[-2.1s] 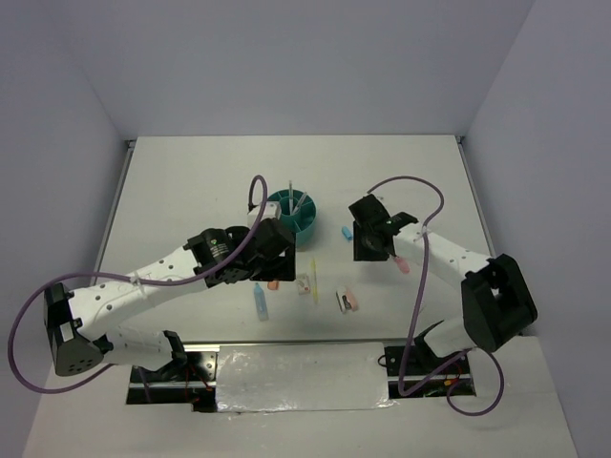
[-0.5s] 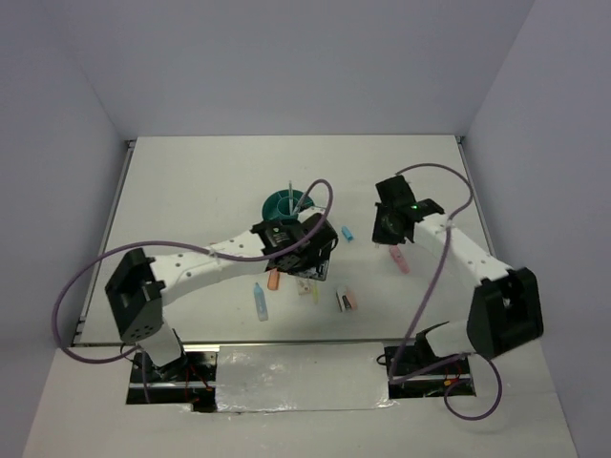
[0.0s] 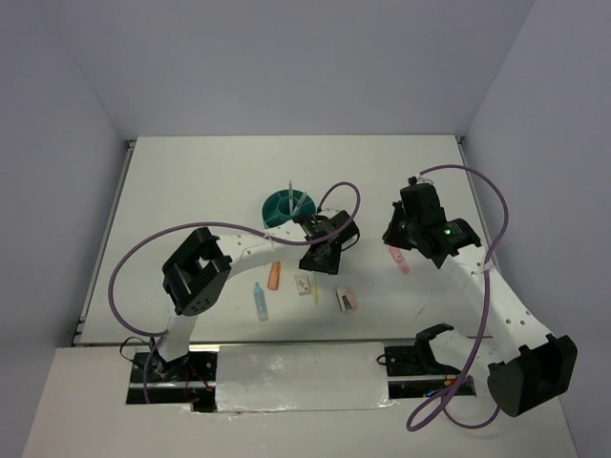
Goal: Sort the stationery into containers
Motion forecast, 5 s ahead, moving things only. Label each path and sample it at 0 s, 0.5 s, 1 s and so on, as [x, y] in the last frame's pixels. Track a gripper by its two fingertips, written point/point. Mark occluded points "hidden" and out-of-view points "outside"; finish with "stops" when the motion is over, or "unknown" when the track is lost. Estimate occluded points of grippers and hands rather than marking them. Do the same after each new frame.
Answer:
thin yellow pen: [314, 281] [314, 282] [318, 284] [335, 264] [351, 256] [352, 256] [348, 253] [348, 251] stops
small clear pen cap: [386, 243] [384, 245] [381, 238] [375, 222] [359, 193] [358, 195] [358, 203] [358, 210] [357, 213] [359, 216] [359, 218]
robot's left gripper: [310, 269]/[329, 272] [308, 276]/[325, 277] [319, 283]/[320, 283] [335, 262]/[335, 262] [352, 255]/[352, 255] [354, 259]/[354, 259] [347, 254]/[347, 254] [347, 254]/[347, 254] [348, 252]/[348, 252] [351, 248]/[351, 248] [350, 246]/[350, 246]
robot's right gripper: [387, 237]/[387, 237] [386, 242]/[386, 242] [384, 234]/[384, 234] [378, 217]/[378, 217] [359, 183]/[359, 183] [359, 189]/[359, 189] [359, 200]/[359, 200] [359, 205]/[359, 205] [357, 211]/[357, 211] [357, 215]/[358, 215] [358, 216]/[358, 216]

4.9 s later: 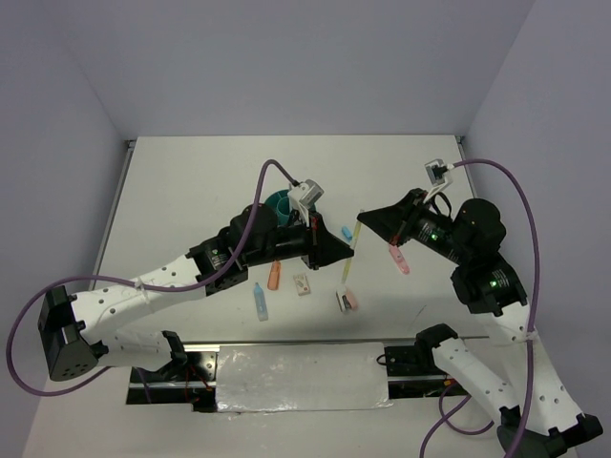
thin yellow pen: [352, 249] [348, 247] [347, 247] [342, 231] [325, 211] [297, 189] [288, 190] [284, 194] [282, 199] stops
small clear pen cap: [360, 218] [357, 218] [356, 218] [346, 202] [327, 183] [296, 165] [284, 168] [279, 174] [278, 183] [278, 188] [278, 188]
robot's left gripper: [351, 247]/[351, 247] [346, 244]/[346, 244] [346, 245]/[346, 245] [345, 227]/[345, 227] [268, 208]/[297, 207] [218, 238]/[249, 232] [222, 245]/[252, 242] [229, 241]/[259, 241] [227, 250]/[259, 246] [209, 266]/[242, 259] [198, 271]/[226, 263]
robot's right gripper: [359, 215]/[359, 215] [356, 217]/[356, 217] [354, 218]/[354, 218] [346, 192]/[347, 192] [331, 182]/[332, 182] [294, 163]/[295, 163] [278, 163]/[279, 163] [276, 175]/[278, 173] [280, 172]/[304, 155] [332, 187]/[363, 182] [341, 238]/[368, 232]

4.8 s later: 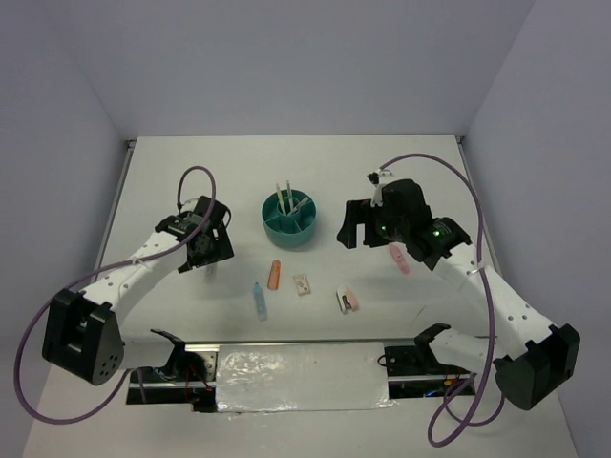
translucent highlighter with orange cap: [212, 263] [214, 263] [226, 256] [256, 238] [271, 234] [306, 201] [328, 166] [308, 174] [296, 185] [289, 197] [283, 198]
robot's left gripper: [192, 267]/[223, 257] [204, 270]/[225, 264] [221, 259]/[228, 257] [260, 242]/[266, 244] [267, 234]/[273, 237] [233, 218]/[265, 219] [209, 260]/[239, 256] [195, 271]/[224, 265] [196, 273]/[226, 267] [203, 271]/[234, 266] [214, 295]/[245, 286]
robot's right gripper: [338, 237]/[366, 233] [343, 242]/[370, 236] [330, 240]/[352, 238] [270, 209]/[292, 210] [267, 210]/[270, 210] [323, 182]/[328, 180] [323, 151]/[328, 149] [301, 164]/[305, 162] [293, 167]/[297, 165] [294, 168]/[301, 164] [341, 155]/[369, 153]

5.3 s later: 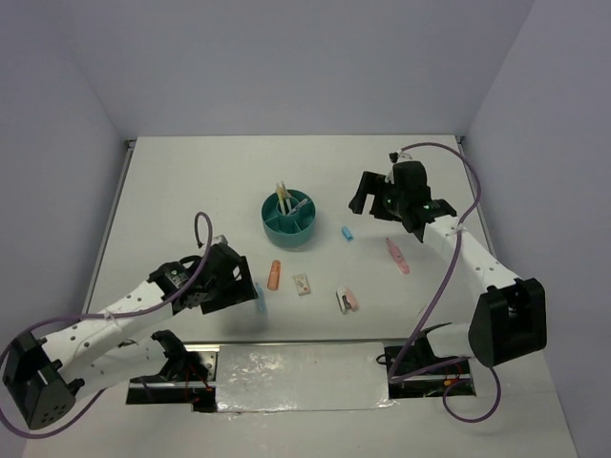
blue highlighter body: [260, 302] [260, 302] hidden [272, 296] [269, 295] [270, 296] [274, 290] [310, 257] [310, 253] stops
blue highlighter cap: [347, 234] [347, 234] [347, 234] [347, 234] [347, 234] [347, 235] [338, 203] [319, 209] [318, 210] [318, 212] [315, 216]
robot's left gripper: [225, 305]/[255, 295] [244, 306]/[266, 302] [259, 308]/[268, 307] [269, 298]/[278, 298] [266, 297]/[274, 298] [266, 298]/[275, 300] [270, 292]/[278, 294] [307, 257]/[315, 262] [308, 250]/[316, 256] stops
robot's right gripper: [351, 205]/[379, 210] [352, 208]/[379, 214] [351, 210]/[378, 216] [341, 225]/[361, 227] [339, 232]/[356, 233] [343, 236]/[349, 236] [334, 209]/[340, 210] [313, 211]/[316, 210] [320, 210]/[322, 209] [313, 215]/[315, 214] [311, 217]/[313, 216]

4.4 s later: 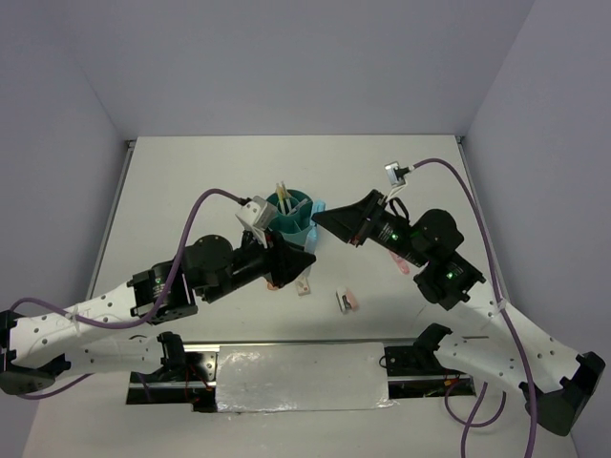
blue highlighter body: [309, 251] [308, 249] [307, 248] [304, 245] [301, 242] [301, 238] [313, 227] [321, 220] [321, 218] [319, 214] [319, 209]
blue highlighter cap: [318, 212] [315, 215] [312, 219] [310, 219] [307, 216] [306, 213] [315, 201] [321, 195] [323, 194] [320, 190] [322, 186]
robot's left gripper: [307, 249]/[315, 255] [307, 249]/[315, 255] [304, 247]/[312, 252] [300, 243]/[308, 249] [296, 238]/[304, 245] [296, 234]/[305, 241] [312, 227]/[320, 234] [317, 214]/[326, 223] [318, 212]/[326, 221] [315, 207]/[324, 215] [316, 207]/[325, 216]
robot's right gripper: [313, 214]/[315, 213] [311, 217]/[314, 216] [306, 223]/[309, 222] [305, 222]/[307, 220] [301, 220]/[304, 218] [300, 218]/[303, 215] [312, 210]/[315, 206] [315, 202]/[319, 196] [311, 212]/[320, 196] [312, 212]/[322, 197] [309, 202]/[315, 196]

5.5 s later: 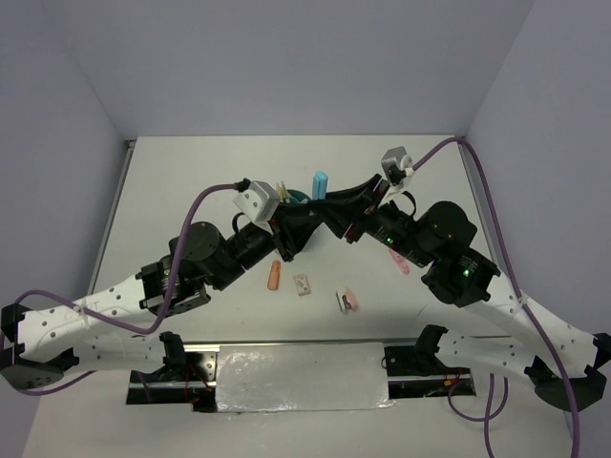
blue highlighter body: [318, 207] [321, 212] [336, 227] [335, 229] [333, 231] [329, 231] [327, 233] [331, 234] [332, 228] stops
blue highlighter cap: [320, 183] [320, 188] [336, 205] [335, 207] [333, 209] [329, 209] [328, 212] [333, 213] [335, 209] [339, 208] [340, 210]
robot's left gripper: [314, 206]/[323, 214] [310, 207]/[334, 244] [319, 228]/[333, 268] [348, 231]/[354, 257] [356, 246]/[358, 255] [346, 236]/[348, 245] [344, 242]/[346, 250] [347, 247]/[349, 255] [343, 236]/[346, 243] stops
robot's right gripper: [308, 201]/[312, 196] [313, 206]/[316, 200] [329, 224]/[327, 216] [332, 236]/[329, 228] [333, 237]/[330, 228] [334, 255]/[324, 211] [338, 221]/[333, 178] [329, 204]/[325, 180] [327, 219]/[324, 205] [329, 223]/[324, 195] [328, 206]/[327, 199]

